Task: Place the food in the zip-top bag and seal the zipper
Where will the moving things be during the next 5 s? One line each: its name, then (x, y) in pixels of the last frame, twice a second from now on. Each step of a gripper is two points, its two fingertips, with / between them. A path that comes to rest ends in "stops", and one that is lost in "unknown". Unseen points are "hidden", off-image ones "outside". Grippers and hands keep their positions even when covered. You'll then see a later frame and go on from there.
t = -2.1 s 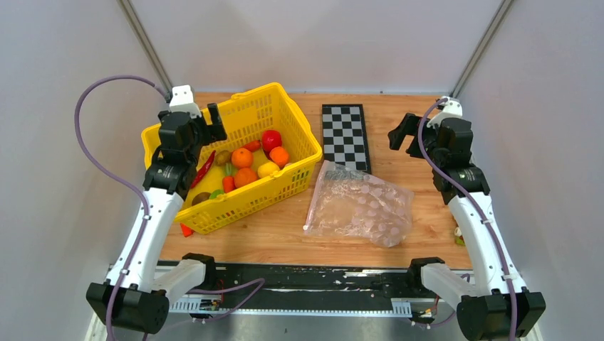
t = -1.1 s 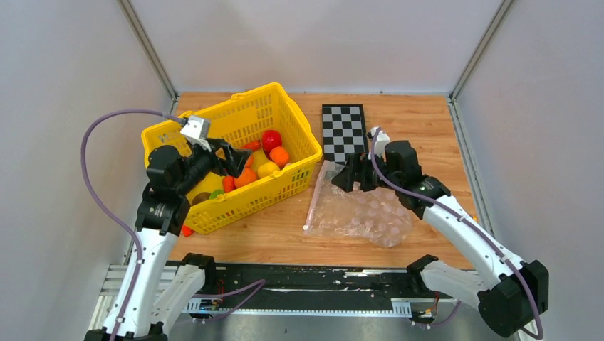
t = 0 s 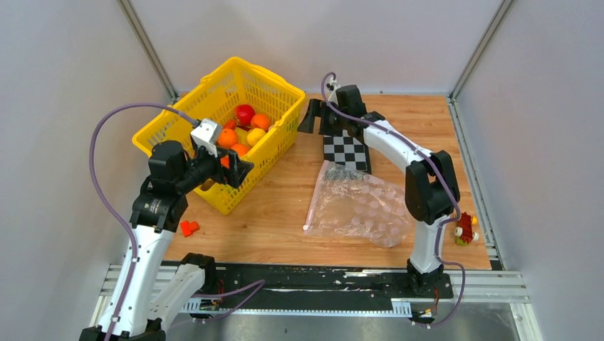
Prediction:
clear zip-top bag: (359, 205) (359, 205) (359, 205) (359, 205) (359, 205) (361, 202) (362, 197) (366, 197) (367, 198) (362, 192) (362, 192)
robot's left gripper: (229, 152)/(252, 164) (230, 148)/(254, 160) (229, 149)/(253, 161) (228, 150)/(252, 161) (229, 150)/(252, 161) (252, 158)/(272, 174) (301, 180)/(318, 195) (325, 188)/(338, 198) (330, 189)/(338, 194) (331, 190)/(331, 190) (320, 186)/(320, 186)
robot's right gripper: (299, 129)/(319, 132) (306, 171)/(331, 169) (308, 186)/(328, 183) (315, 187)/(327, 186) (321, 187)/(322, 187) (321, 181)/(322, 181) (334, 178)/(335, 178) (339, 180)/(340, 180) (338, 181)/(339, 181) (343, 174)/(344, 174) (370, 182)/(371, 182)

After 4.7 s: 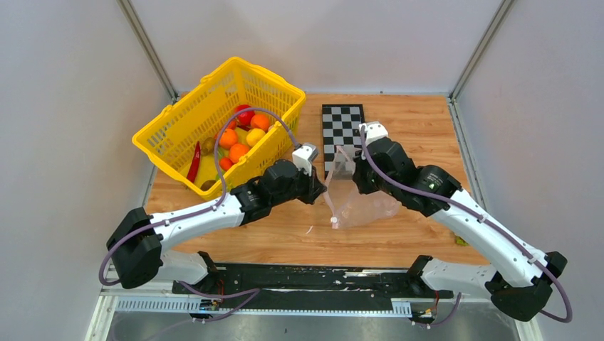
robot's left gripper: (326, 188)/(326, 188) (321, 183)/(328, 187) (327, 184)/(341, 193) (327, 183)/(341, 191) (337, 189)/(338, 190) (347, 179)/(347, 179) (343, 181)/(343, 181) (323, 183)/(323, 183) (327, 178)/(334, 182) (312, 168)/(334, 178) (247, 122)/(276, 126)
robot's right gripper: (355, 177)/(356, 177) (362, 183)/(363, 183) (352, 180)/(353, 180) (346, 182)/(347, 182) (347, 182)/(348, 182) (358, 180)/(361, 180) (352, 183)/(356, 183) (367, 186)/(369, 186) (359, 185)/(360, 185) (349, 177)/(350, 176) (345, 175)/(347, 175)

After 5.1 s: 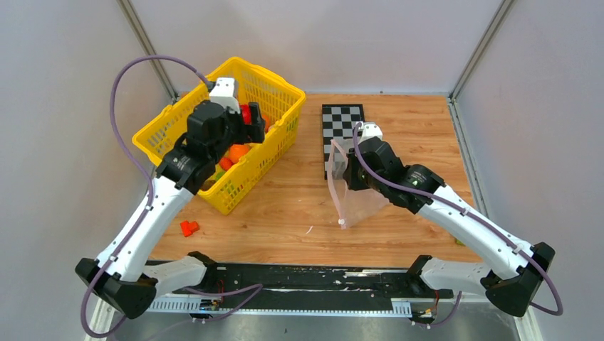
yellow-orange toy peach: hidden hidden hidden hidden hidden hidden (237, 140) (246, 135) (281, 149) (316, 173) (326, 180)
robot's left gripper: (235, 120)/(264, 122) (231, 145)/(256, 144) (234, 162)/(257, 160) (235, 166)/(257, 165) (233, 167)/(257, 168) (242, 175)/(258, 175) (237, 160)/(254, 161) (233, 142)/(250, 143) (273, 147)/(286, 156) (314, 177)/(323, 191) (317, 179)/(328, 192)

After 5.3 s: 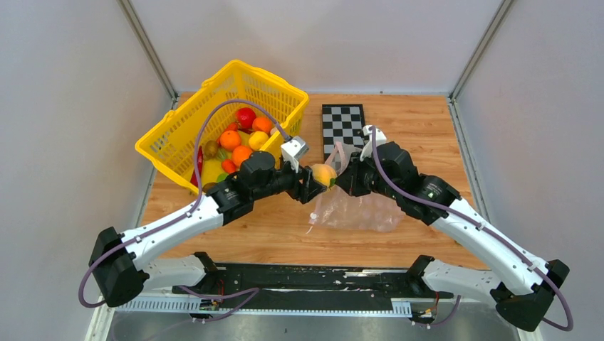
clear zip-top bag: (355, 193) (361, 195) (351, 180) (353, 185) (354, 185) (355, 179) (363, 169) (360, 181) (355, 195) stops
yellow-orange toy peach: (323, 176) (327, 184) (333, 186) (344, 189) (362, 194) (368, 192) (367, 176) (376, 194) (378, 215) stops
robot's left gripper: (313, 175)/(325, 187) (318, 184)/(330, 196) (324, 185)/(335, 198) (321, 180)/(336, 198) (308, 173)/(326, 190) (325, 189)/(327, 191) (335, 176)/(335, 176) (323, 181)/(338, 190) (296, 166)/(320, 180) (245, 122)/(274, 129) (238, 119)/(263, 124)
robot's right gripper: (336, 180)/(337, 180) (331, 178)/(331, 178) (329, 180)/(330, 180) (334, 178)/(335, 178) (343, 174)/(344, 174) (342, 175)/(343, 175) (387, 161)/(388, 161) (352, 170)/(353, 170) (341, 175)/(342, 175) stops

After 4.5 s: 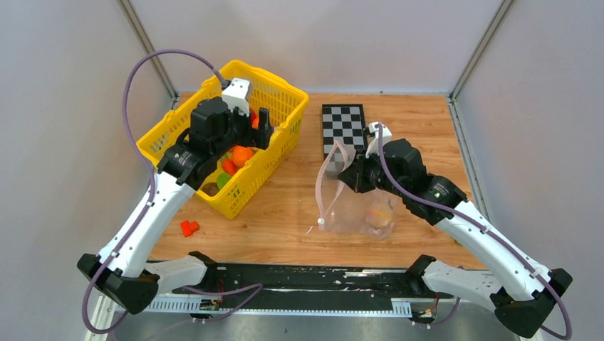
white toy radish with green leaves: (276, 132) (276, 132) (276, 132) (278, 129) (281, 125) (280, 120) (272, 112) (263, 105) (280, 124) (295, 152) (302, 167)
robot's left gripper: (244, 121)/(272, 128) (239, 119)/(264, 124) (255, 119)/(275, 128) (274, 121)/(290, 134) (282, 131)/(292, 139) (275, 129)/(285, 134) (264, 119)/(275, 123) (255, 111)/(267, 116) (271, 121)/(279, 128) (296, 156)/(300, 165) (304, 170)/(304, 180)

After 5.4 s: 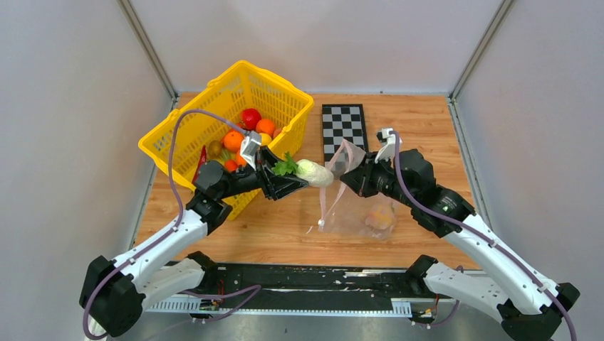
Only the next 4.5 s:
clear zip-top bag: (356, 195) (350, 193) (347, 193) (346, 191) (339, 189) stops
yellow-orange toy peach: (378, 218) (371, 214) (368, 212) (366, 211) (351, 209) stops
white toy radish with green leaves: (307, 172) (315, 175) (324, 185) (337, 210) stops
robot's left gripper: (306, 173)/(308, 182) (313, 178)/(316, 186) (322, 179)/(328, 193) (313, 176)/(324, 192) (298, 166)/(313, 184) (270, 149)/(295, 165) (221, 139)/(251, 142) (211, 148)/(239, 146) (239, 146)/(262, 146) (263, 155)/(280, 156)

